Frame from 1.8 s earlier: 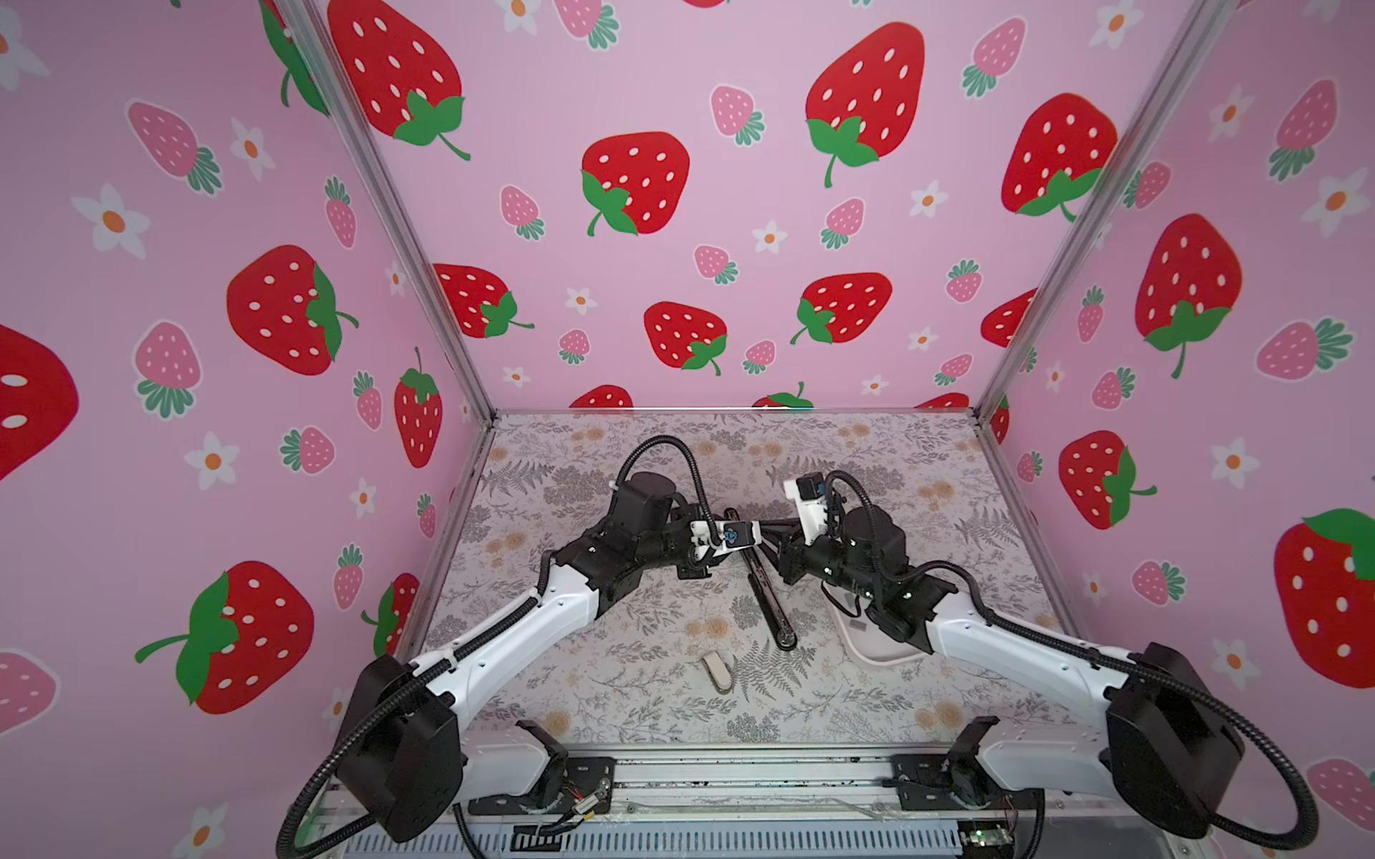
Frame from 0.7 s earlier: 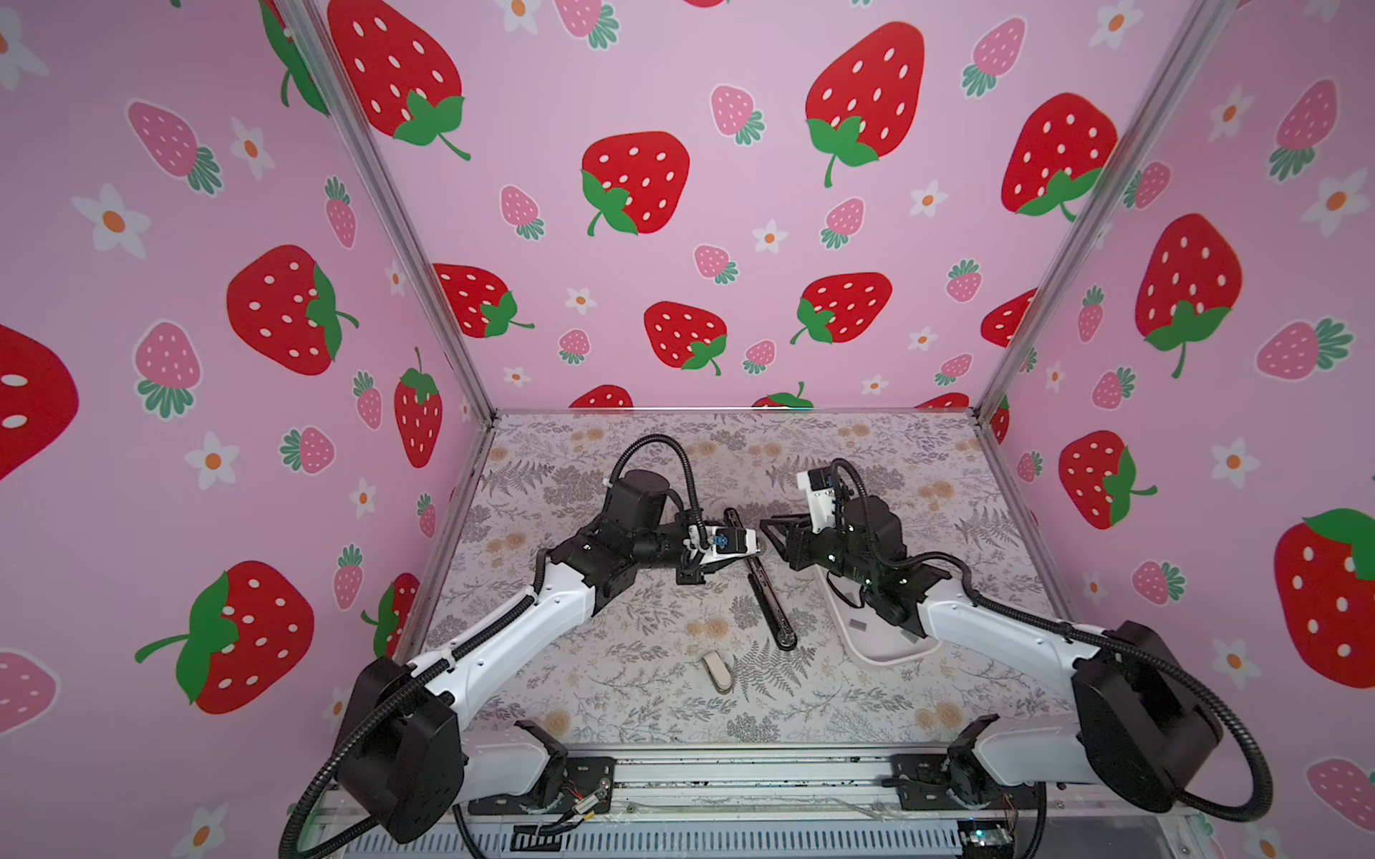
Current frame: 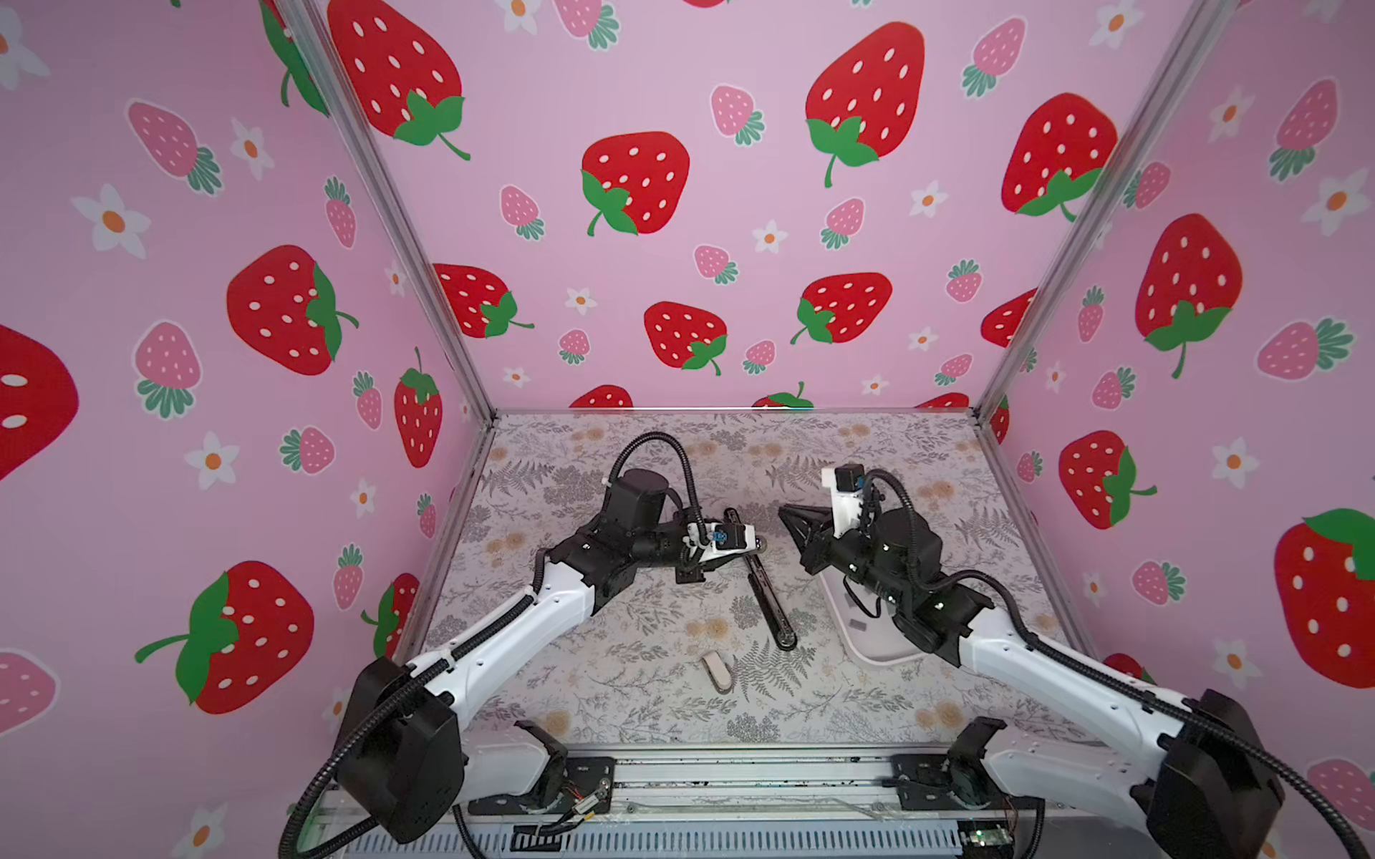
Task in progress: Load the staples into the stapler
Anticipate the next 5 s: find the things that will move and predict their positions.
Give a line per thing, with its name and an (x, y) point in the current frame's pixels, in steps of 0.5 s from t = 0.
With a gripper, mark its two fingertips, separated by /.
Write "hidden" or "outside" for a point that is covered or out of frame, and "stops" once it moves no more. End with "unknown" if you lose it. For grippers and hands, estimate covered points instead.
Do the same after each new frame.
small pink stapler: (737, 535) (741, 536) (745, 538) (748, 538) (741, 532) (733, 533) (739, 555) (743, 572) (741, 575) (746, 559) (743, 545)
robot's left gripper: (746, 534)/(747, 548) (740, 526)/(742, 540) (742, 529)/(744, 543) (752, 527)/(753, 541) (750, 522)/(752, 537) (737, 524)/(738, 539) (747, 551)/(745, 567) (754, 567)/(750, 582) (754, 571)/(750, 587) (741, 529)/(741, 574) (708, 500)/(715, 541)
robot's right gripper: (777, 512)/(782, 510) (752, 534)/(756, 532) (751, 534)/(756, 531) (744, 542)/(749, 539) (751, 537)/(766, 529) (770, 569)/(798, 538) (747, 586)/(770, 543) (729, 593)/(746, 553) (728, 591)/(735, 573) (740, 563)/(750, 549) (730, 530)/(743, 523)

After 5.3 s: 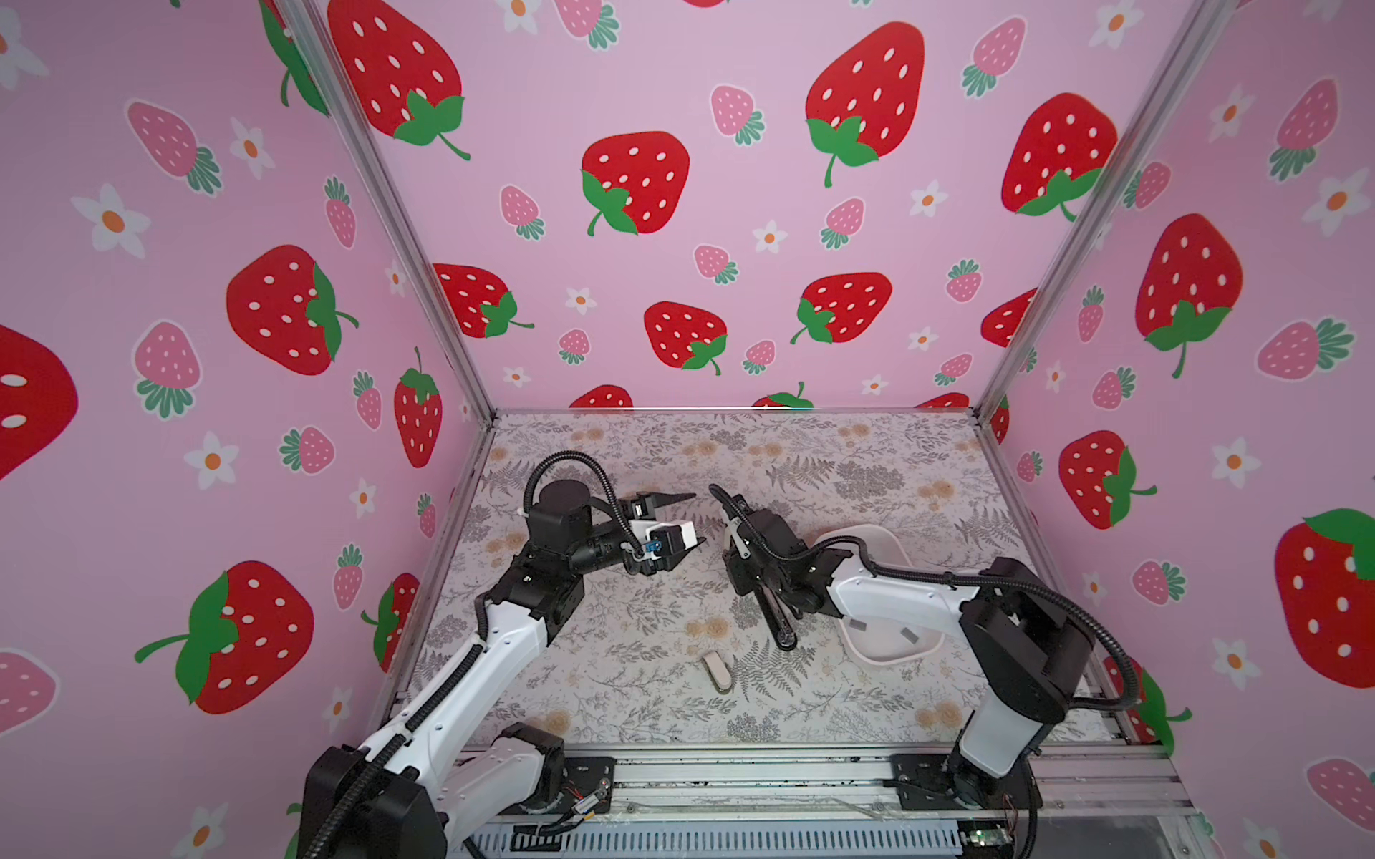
robot's left gripper: (694, 497)/(703, 537) (686, 492)/(695, 528) (690, 500)/(697, 535) (693, 509)/(698, 543) (712, 529)/(711, 565) (740, 599)/(725, 631) (741, 631)/(723, 656) (745, 640)/(725, 665) (749, 656)/(728, 679) (747, 666)/(726, 686) (741, 669)/(725, 685)
robot's right gripper: (725, 556)/(737, 549) (714, 567)/(726, 560) (714, 573)/(726, 567) (712, 574)/(730, 565) (717, 564)/(743, 551) (752, 546)/(794, 533) (766, 614)/(789, 608) (763, 616)/(787, 613) (791, 586)/(823, 589) (806, 579)/(843, 585) (807, 579)/(845, 585)

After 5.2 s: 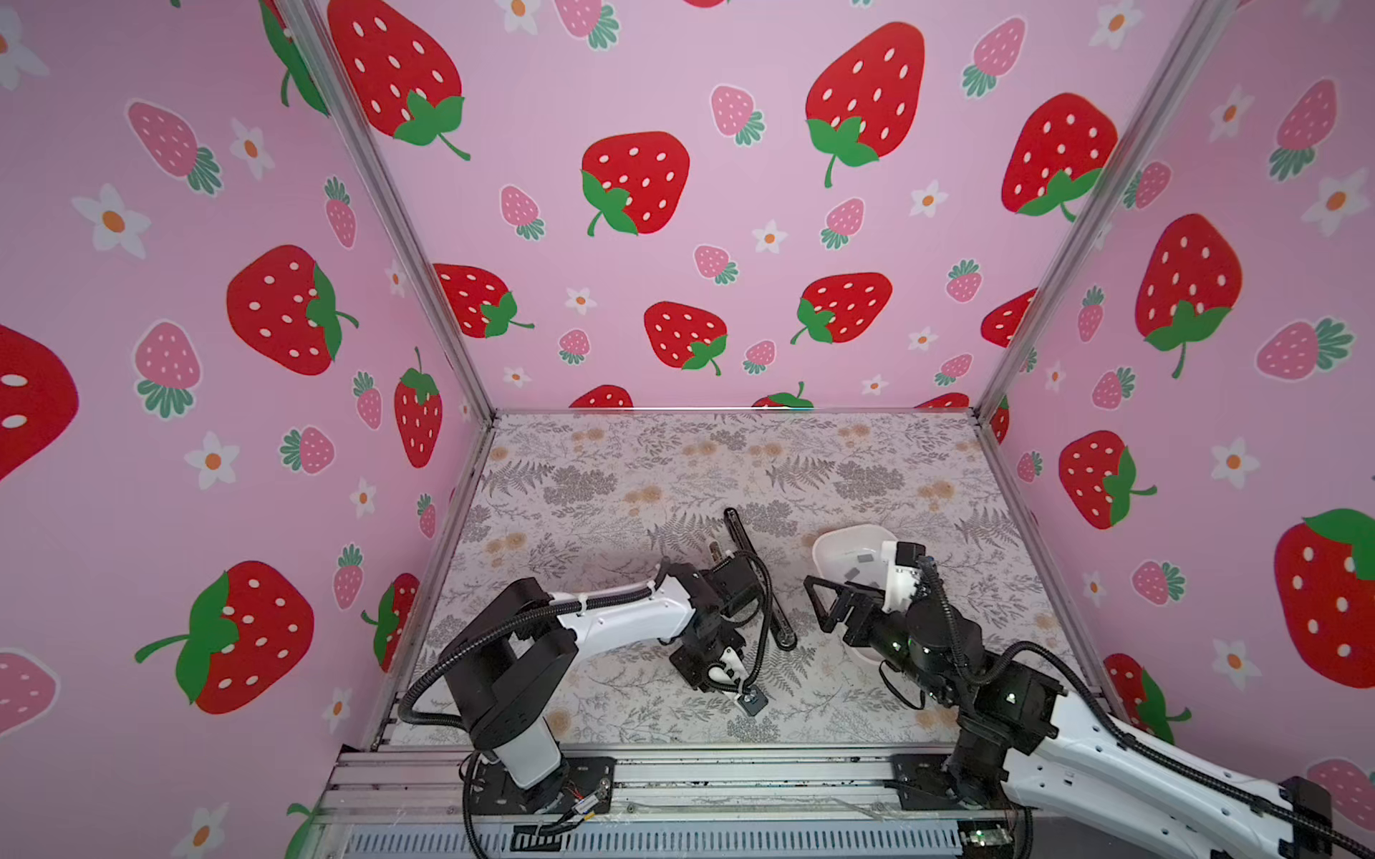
small beige stapler: (718, 672) (720, 648) (724, 611) (732, 586) (746, 580) (752, 581) (759, 581) (762, 581) (760, 579) (750, 572) (735, 563)
robot's left gripper: (740, 671)/(725, 685) (739, 675)/(729, 684) (752, 611)/(745, 623) (744, 558)/(742, 571) (756, 565)/(755, 579) (760, 569)/(758, 582) (759, 567)/(758, 581) (758, 568)/(757, 582) (760, 571)/(759, 585) (760, 560)/(760, 575) (746, 539)/(748, 554)
robot's right gripper: (807, 579)/(845, 585) (809, 579)/(847, 584) (817, 576)/(856, 582) (797, 549)/(826, 542) (792, 557)/(814, 545) (772, 567)/(791, 556) (762, 575)/(777, 566) (764, 572)/(775, 566) (759, 575)/(771, 569) (758, 563)/(775, 556) (776, 541)/(804, 530)

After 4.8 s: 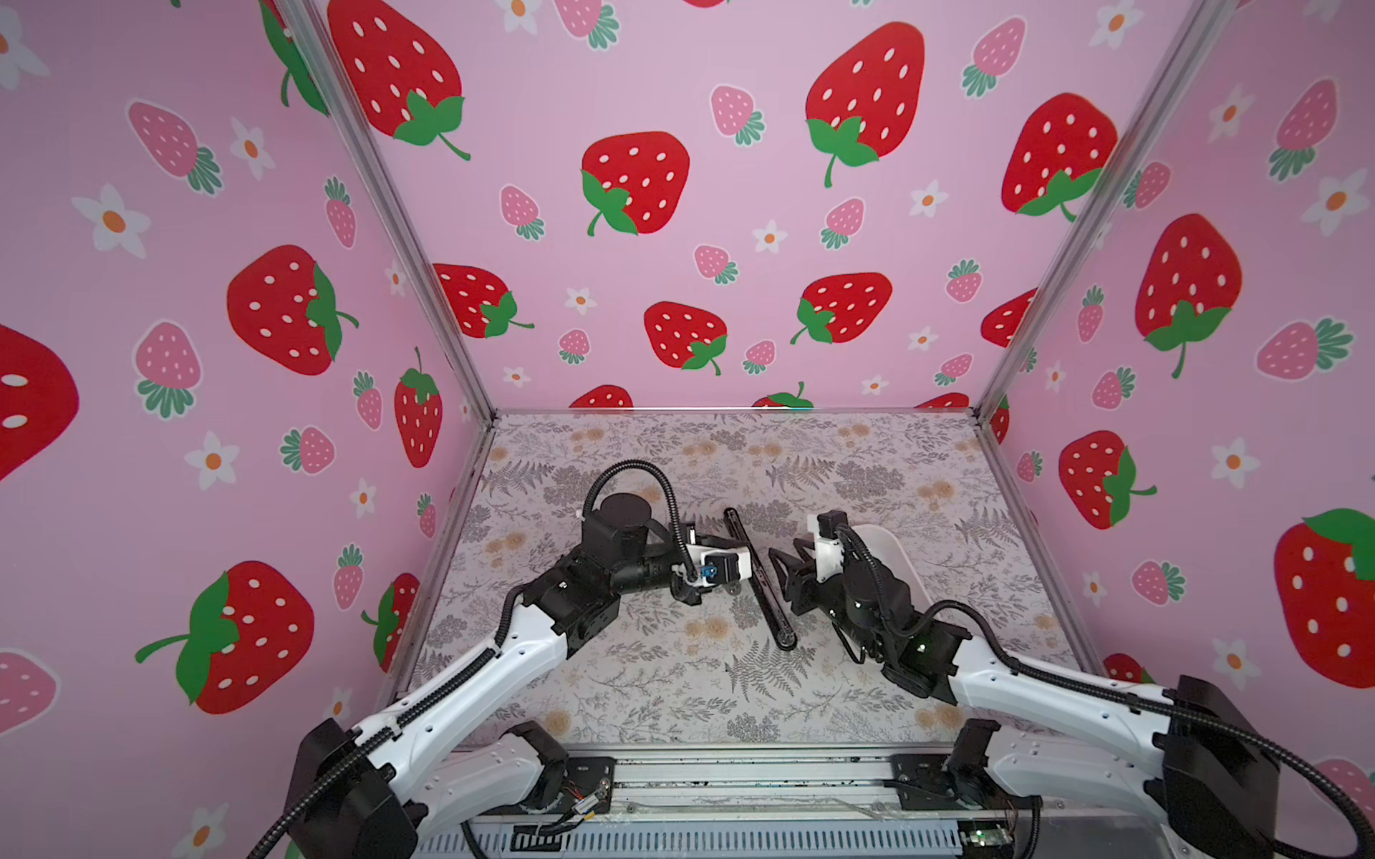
small beige stapler: (737, 563) (733, 563) (732, 571) (731, 579) (731, 586) (738, 597) (753, 616) (757, 616) (764, 610) (768, 585) (733, 580)
robot's left gripper: (751, 544)/(752, 559) (746, 548)/(747, 563) (748, 562)/(747, 578) (743, 572)/(741, 588) (746, 582)/(742, 598) (754, 594)/(749, 610) (769, 614)/(763, 630) (773, 617)/(767, 632) (775, 563)/(771, 612) (652, 503)/(707, 532) (595, 579)/(651, 581)
robot's right gripper: (771, 550)/(794, 541) (767, 561)/(800, 536) (750, 599)/(779, 556) (725, 626)/(744, 576) (734, 628)/(752, 574) (732, 636)/(744, 591) (733, 635)/(742, 596) (733, 630)/(738, 608) (741, 602)/(749, 585) (754, 556)/(766, 547) (724, 571)/(736, 563)

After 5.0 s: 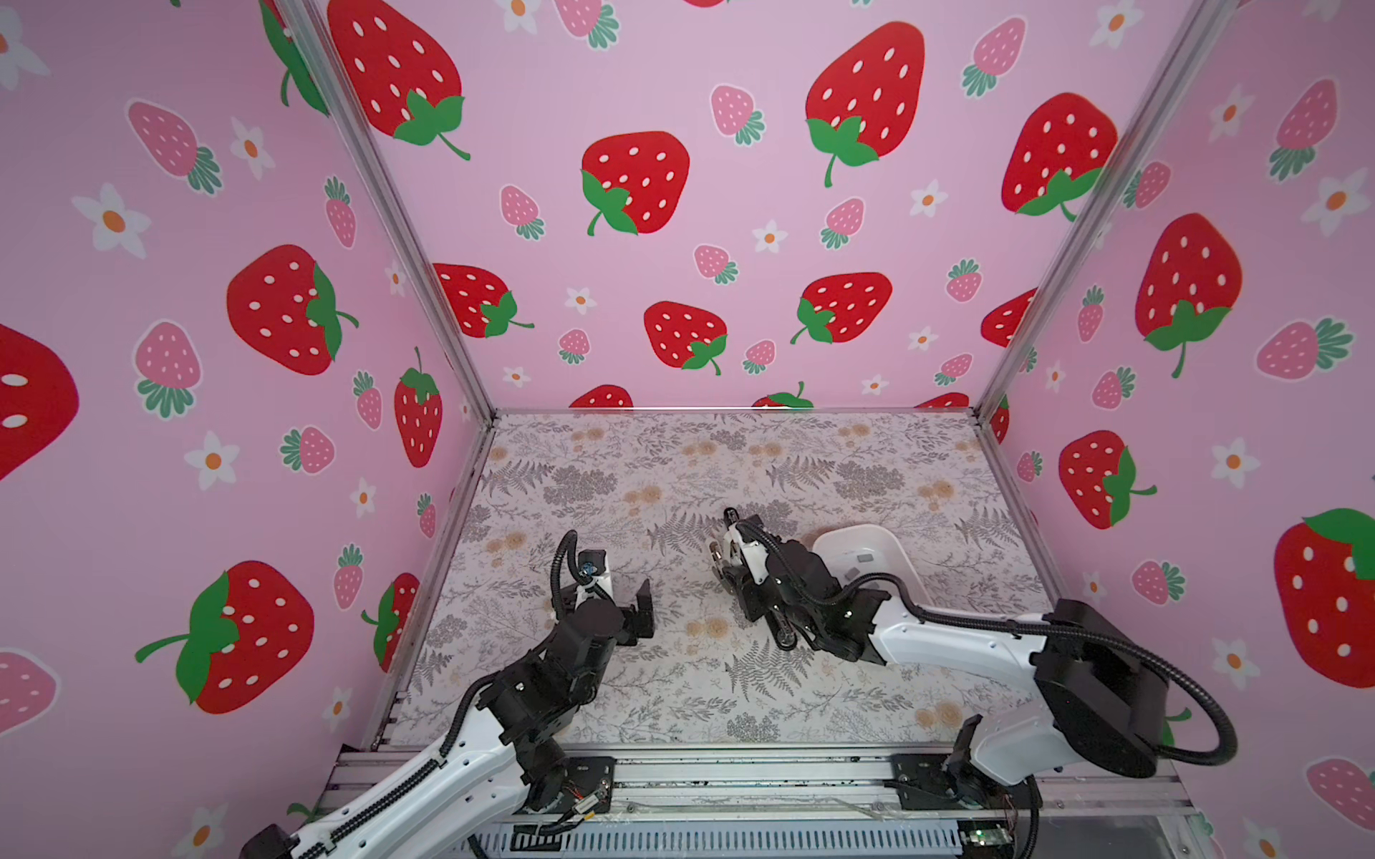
small beige stapler: (733, 580) (695, 600) stops
robot's left gripper: (595, 579)/(651, 581) (569, 601)/(625, 594) (553, 610)/(607, 601) (569, 611)/(624, 606) (572, 609)/(627, 605) (580, 592)/(636, 595) (553, 590)/(602, 575) stops
robot's right gripper: (724, 571)/(736, 563) (692, 609)/(703, 599) (689, 618)/(699, 608) (683, 618)/(693, 608) (686, 624)/(703, 607) (714, 598)/(735, 578) (839, 544)/(863, 544) (851, 562)/(870, 566) (852, 557)/(868, 562) (851, 564)/(864, 569) (850, 569)/(862, 574)

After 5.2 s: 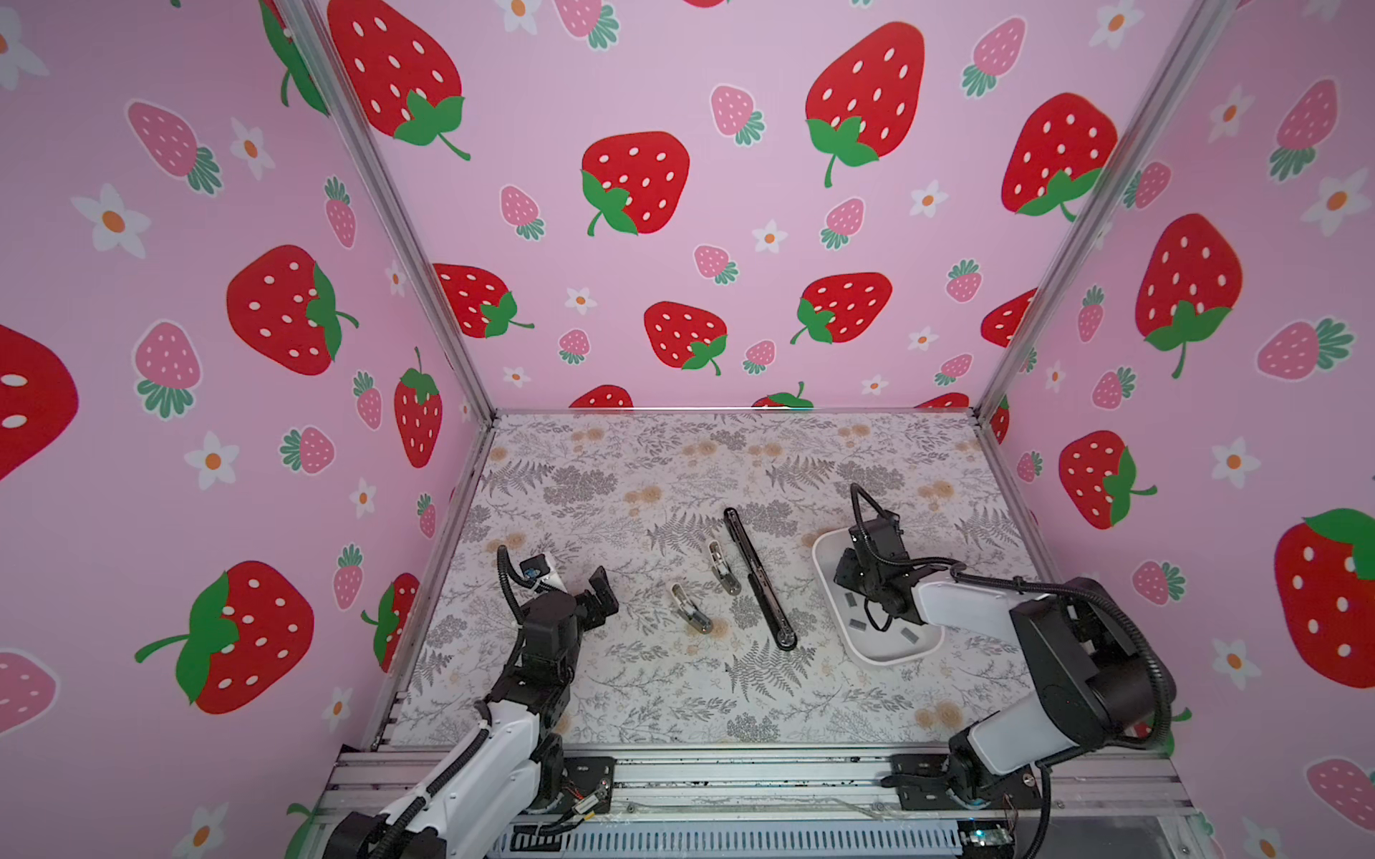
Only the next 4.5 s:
silver staple strip: hidden hidden hidden hidden hidden hidden (773, 554) (740, 585) (704, 597) (690, 588)
robot's right gripper: (846, 566)/(857, 570) (840, 563)/(851, 566) (839, 562)/(849, 564) (849, 567)/(856, 569) (856, 558)/(864, 560) (853, 532)/(861, 533) (799, 539)/(805, 536) (740, 582)/(744, 577) (706, 611)/(709, 605) (694, 589)/(698, 584)

